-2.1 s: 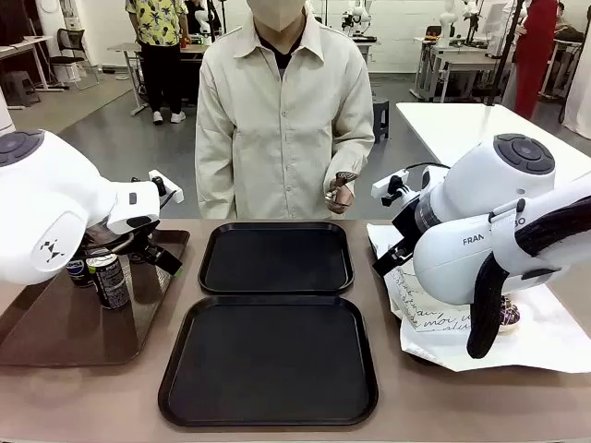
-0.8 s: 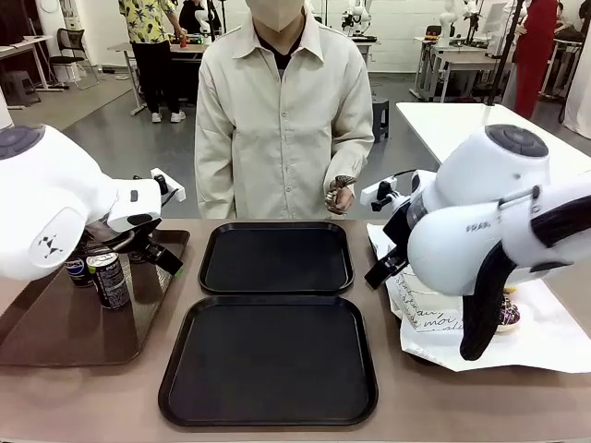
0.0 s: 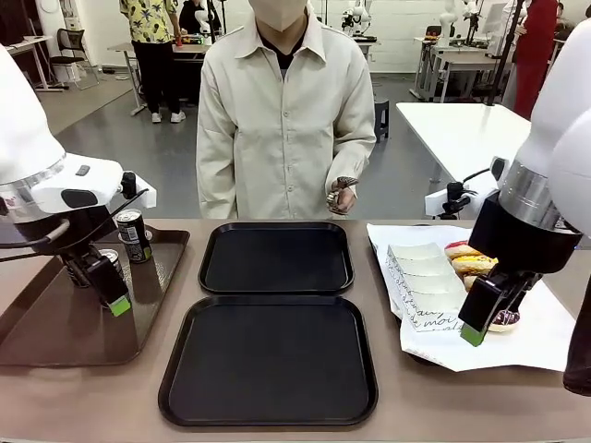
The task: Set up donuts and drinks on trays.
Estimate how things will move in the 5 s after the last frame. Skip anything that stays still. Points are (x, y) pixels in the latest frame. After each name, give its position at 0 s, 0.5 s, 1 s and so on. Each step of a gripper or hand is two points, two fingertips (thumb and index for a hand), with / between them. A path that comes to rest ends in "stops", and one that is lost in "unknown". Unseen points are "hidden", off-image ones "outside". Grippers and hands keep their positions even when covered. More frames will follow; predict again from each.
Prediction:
red-glazed donut: (467, 250) (467, 250) (467, 250) (467, 250) (467, 250) (467, 250) (467, 250) (466, 250) (457, 245) (457, 228) (469, 185)
metal tongs: (340, 195) (338, 194) (335, 192) (331, 190) (324, 189) (371, 185) (457, 189) (492, 217) (486, 214) (482, 202) (483, 177)
hand on the left: outside outside outside outside outside outside outside outside (233, 216)/(227, 221) (274, 198)/(273, 206) (344, 220)/(348, 230)
hand on the right: (333, 189)/(335, 207) (332, 189)/(334, 207) (329, 188)/(331, 206) (323, 187)/(324, 205) (317, 188)/(317, 206) (368, 185)/(373, 202) (455, 182)/(468, 199) (486, 205)/(506, 217) (483, 202)/(502, 209) (480, 194)/(496, 201) (477, 179)/(488, 187)
robot's left gripper: (121, 310)/(93, 283) (87, 258)/(76, 267) outside/(21, 247) outside outside outside outside outside (10, 213)/(6, 250) (101, 218)/(56, 230) (96, 232)/(44, 228)
robot's right gripper: (508, 311)/(472, 341) (582, 299)/(558, 284) outside outside outside stops

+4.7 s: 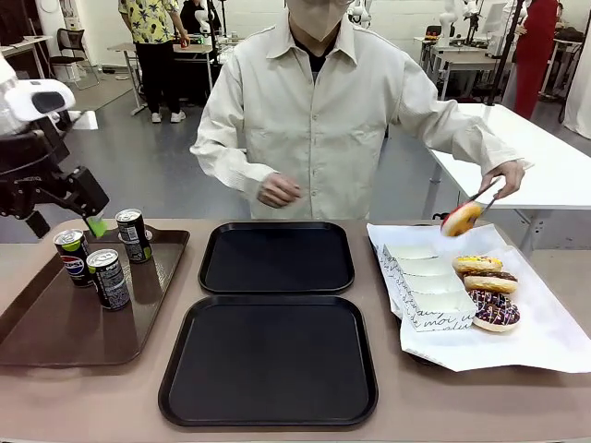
black Pepsi can: (109, 280) (109, 280) (109, 280) (109, 280) (109, 280) (109, 280) (109, 280) (109, 279) (110, 279) (100, 267) (48, 209)
red-glazed donut: (461, 219) (475, 162) (407, 156) (326, 167) (281, 191) (287, 204) (306, 236) (311, 245) (316, 253) (319, 260) (319, 260)
white printed paper box: (411, 258) (411, 258) (351, 233) (289, 209) (281, 212) (287, 219) (309, 249) (312, 256) (315, 263) (317, 269) (317, 269)
metal tongs: (484, 197) (482, 164) (431, 163) (371, 171) (333, 183) (347, 178) (382, 161) (368, 160) (354, 159) (343, 158) (343, 162)
hand on the left: (297, 187)/(301, 196) (374, 242)/(380, 253) (330, 224)/(334, 238) (268, 194)/(271, 210) (262, 191)/(266, 205) (268, 199)/(272, 214) (286, 228)/(295, 245) outside outside outside outside
hand on the right: (481, 190)/(496, 197) (475, 171)/(482, 181) (433, 165)/(435, 178) (382, 165)/(382, 181) (347, 170)/(342, 186) (355, 169)/(351, 185) (375, 170)/(372, 183) (362, 171)/(359, 184) (349, 171)/(346, 185) (338, 172)/(336, 186) (341, 175)/(339, 188)
robot's left gripper: (99, 234)/(48, 234) (97, 230)/(46, 226) (100, 234)/(50, 230) (112, 233)/(63, 234) (115, 250)/(65, 251) (121, 257)/(72, 258) (127, 268)/(78, 270) (123, 267)/(89, 268) (117, 267)/(96, 268) (117, 256)/(87, 257) (65, 192)/(25, 189)

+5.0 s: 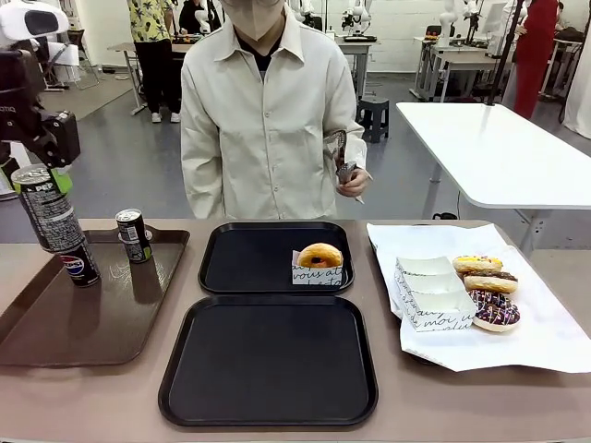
black Pepsi can: (48, 209) (64, 222) (161, 233) (232, 237) (252, 234) (254, 235) (224, 233) (165, 234) (166, 238) (210, 234) (219, 242)
yellow-glazed donut: (477, 266) (477, 266) (477, 266) (475, 264) (475, 237) (470, 190) (453, 171) (436, 156) (336, 145) (271, 168) (293, 189)
white printed paper box: (425, 274) (425, 274) (425, 274) (425, 274) (425, 274) (425, 274) (423, 271) (397, 227) (263, 201) (270, 195) (297, 210)
metal tongs: (343, 162) (388, 178) (453, 215) (490, 236) (483, 220) (467, 190) (450, 177) (439, 167) (369, 162) (320, 167) (351, 157)
hand on the left: outside outside outside outside outside (308, 213)/(310, 221) (389, 242)/(396, 253) (374, 210)/(380, 228) (246, 181)/(248, 196) (251, 176)/(254, 189) (274, 191)/(280, 205)
hand on the right: (341, 175)/(339, 188) (392, 181)/(395, 196) (449, 209)/(464, 220) (481, 225)/(502, 233) (473, 213)/(491, 220) (455, 193)/(466, 201) (438, 185)/(442, 193) (430, 177)/(436, 186) (378, 161)/(377, 175) (333, 158)/(327, 173) (362, 157)/(357, 172)
robot's left gripper: (65, 192)/(25, 189) (78, 205)/(40, 202) (166, 209)/(133, 205) (252, 229)/(226, 225) (266, 223)/(241, 219) (265, 225)/(241, 221) (254, 222)/(231, 216) (176, 218)/(151, 211) (177, 222)/(153, 215) (213, 222)/(190, 216) (258, 222)/(238, 217)

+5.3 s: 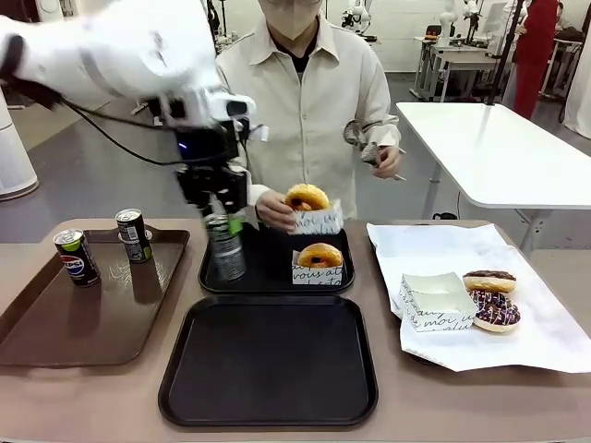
black Pepsi can: (225, 247) (71, 259) (33, 268) (101, 249) (205, 233) (240, 231) (258, 233) (262, 234) (247, 238) (241, 245) (240, 246)
yellow-glazed donut: (307, 202) (313, 325) (315, 364) stops
chocolate-glazed donut: (490, 282) (490, 282) (490, 282) (490, 282) (490, 282) (490, 282) (490, 282) (490, 282) (490, 282) (485, 280) (475, 275)
white printed paper box: (314, 220) (318, 343) (319, 374) stops
metal tongs: (369, 150) (390, 150) (391, 150) (377, 150) (348, 150) (338, 150) (331, 150) (372, 165) (489, 209) (505, 240) (495, 244)
hand on the left: (288, 200)/(295, 214) (294, 310)/(292, 342) (289, 321)/(275, 354) (226, 196)/(222, 200) outside outside outside outside outside outside outside
hand on the right: (379, 157)/(375, 172) (392, 154)/(391, 168) (391, 155)/(391, 169) (377, 163)/(372, 176) (348, 163)/(344, 175) (338, 162)/(335, 175) (334, 162)/(331, 175) (375, 168)/(374, 182) (477, 197)/(501, 207) (497, 226)/(522, 236) (489, 230)/(511, 241)
robot's left gripper: (233, 234)/(211, 229) (34, 237)/(26, 225) (36, 241)/(28, 228) (100, 229)/(87, 218) (231, 217)/(213, 206) (234, 216)/(215, 205) (264, 220)/(242, 218) (272, 225)/(251, 220) (258, 232)/(238, 224) (259, 236)/(227, 224) (261, 224)/(226, 212)

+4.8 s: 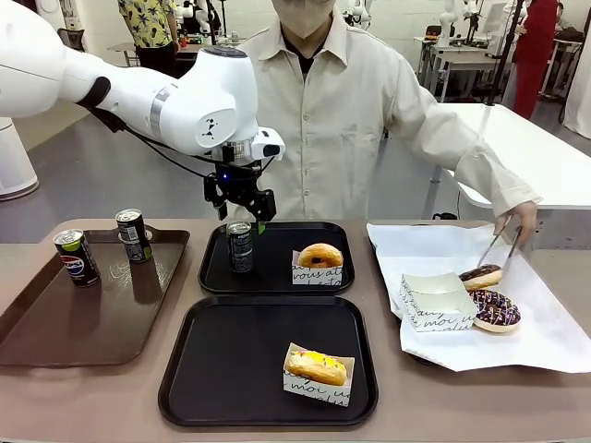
chocolate-glazed donut: (480, 278) (468, 270) (471, 239) (445, 210) (434, 196) (433, 184) (427, 177) (380, 173) (337, 175) (298, 177) (276, 183)
white printed paper box: (432, 292) (428, 291) (428, 291) (428, 291) (428, 291) (428, 291) (411, 245) (307, 199) (280, 192) (277, 194) (276, 198)
metal tongs: (501, 249) (487, 237) (478, 218) (440, 202) (426, 195) (424, 189) (420, 184) (387, 183) (358, 179) (332, 175) (328, 170)
hand on the left: outside outside outside (253, 210)/(247, 217) (327, 202)/(325, 214) (396, 256)/(393, 273) (390, 231)/(391, 251) (288, 184)/(290, 204) (261, 176)/(263, 193) (258, 177)/(261, 191) (257, 181)/(261, 193)
hand on the right: (496, 233)/(519, 245) (480, 226)/(500, 236) (468, 210)/(488, 216) (426, 200)/(436, 210) (412, 194)/(418, 206) (410, 189)/(415, 202) (407, 188)/(412, 200) (386, 185)/(384, 198) (362, 177)/(358, 190) (338, 168)/(333, 182) (335, 164)/(330, 178)
robot's left gripper: (260, 233)/(226, 220) (265, 205)/(226, 198) (244, 209)/(201, 202) (245, 211)/(203, 203) (195, 202)/(149, 202) (80, 174)/(28, 174) (86, 172)/(36, 170) (82, 181)/(35, 180) (70, 208)/(26, 209) (83, 224)/(40, 226) (88, 240)/(47, 240)

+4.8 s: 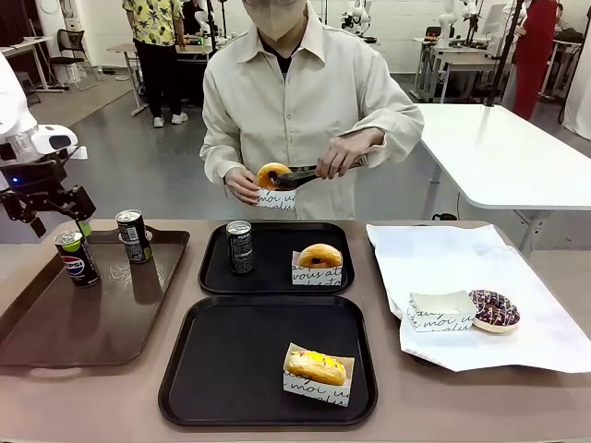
black Pepsi can: (77, 258) (77, 258) (68, 252) (45, 235) (23, 219) (9, 209) (10, 210) (65, 221) (152, 256) (193, 274) (144, 276)
chocolate-glazed donut: (275, 179) (277, 188) (283, 198) (295, 211) (307, 225) (315, 233) stops
white printed paper box: (275, 196) (278, 202) (284, 210) (296, 222) (307, 233) (314, 240) stops
white printed paper box: (441, 312) (441, 312) (441, 312) (441, 312) (441, 312) (441, 312) (441, 312) (441, 312) (441, 312) (410, 264) (317, 179)
metal tongs: (316, 173) (345, 165) (361, 160) (358, 159) (354, 158) (353, 158) (356, 162) (388, 166) (413, 167) (424, 196) (453, 241)
hand on the left: (256, 178)/(260, 190) (258, 185)/(262, 197) (260, 189)/(264, 201) outside outside outside (236, 190)/(237, 198) (311, 197)/(308, 206) (428, 305)/(421, 317) (392, 261)/(389, 276) (295, 177)/(295, 190)
hand on the right: (324, 162)/(319, 176) (352, 165)/(348, 180) (367, 167)/(363, 183) (360, 168)/(357, 183) (353, 169)/(351, 183) (351, 170)/(349, 184) (356, 174)/(353, 188) (383, 177)/(381, 191) (400, 173)/(404, 188) (411, 183)/(417, 202) (435, 219)/(451, 235)
robot's left gripper: (86, 235)/(44, 235) (88, 246)/(46, 245) (77, 247)/(68, 247) (78, 245)/(69, 245) (46, 201)/(14, 200) (14, 189)/outside (17, 186)/outside (76, 189)/(44, 185) (166, 241)/(140, 231) (207, 260)/(183, 249) (158, 261)/(139, 247)

